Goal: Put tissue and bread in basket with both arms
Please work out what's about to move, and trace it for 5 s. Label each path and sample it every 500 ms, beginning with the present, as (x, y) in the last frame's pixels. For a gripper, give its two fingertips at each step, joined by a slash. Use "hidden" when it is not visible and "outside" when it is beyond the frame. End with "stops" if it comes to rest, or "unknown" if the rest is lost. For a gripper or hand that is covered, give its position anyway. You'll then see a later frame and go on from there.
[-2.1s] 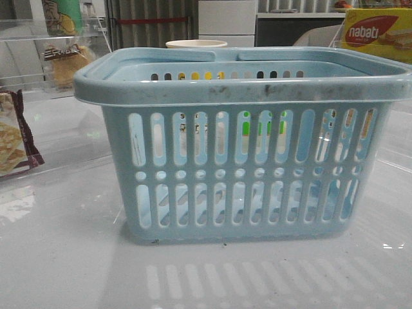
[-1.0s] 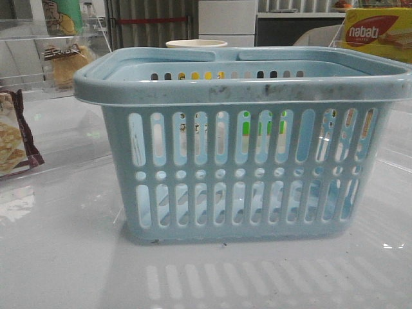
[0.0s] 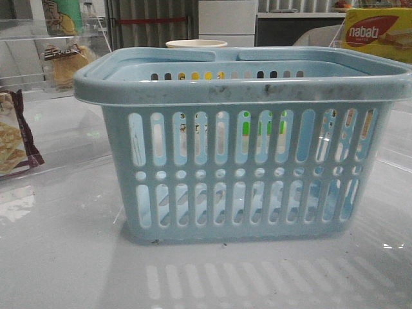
black tissue pack: hidden hidden hidden hidden hidden hidden hidden hidden hidden (285, 193) (278, 197)

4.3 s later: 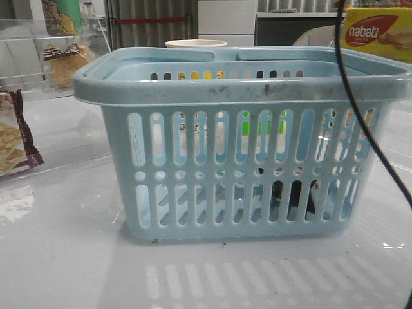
bread in clear bag: (68, 64) (68, 64) (68, 64) (68, 64) (68, 64) (68, 64) (68, 60) (68, 54) hidden (212, 45) (201, 109)
black tissue pack: (288, 192) (281, 195) (273, 199) (268, 201) (268, 201) (268, 201) (268, 201) (268, 201) (268, 201) (268, 201) (274, 201)
left gripper: outside outside outside outside outside (88, 58)/(91, 37) (81, 51)/(89, 30) (71, 43)/(88, 22) outside (222, 28)/(231, 19) outside

